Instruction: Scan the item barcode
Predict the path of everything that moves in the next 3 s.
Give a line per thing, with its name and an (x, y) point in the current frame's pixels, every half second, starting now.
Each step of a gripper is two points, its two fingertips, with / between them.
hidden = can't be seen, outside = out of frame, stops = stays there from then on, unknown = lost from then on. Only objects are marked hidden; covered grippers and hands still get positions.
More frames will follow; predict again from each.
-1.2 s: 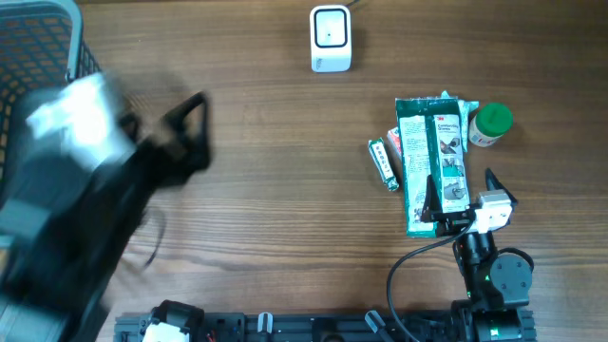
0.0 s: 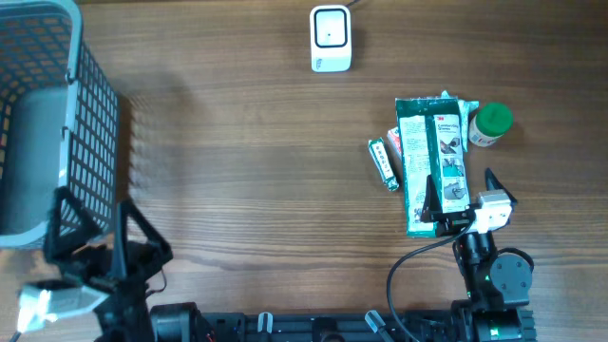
robot's left gripper: (63, 185)/(120, 194) (116, 169)/(161, 168) (148, 182)/(188, 171) (152, 180)/(204, 180) stops

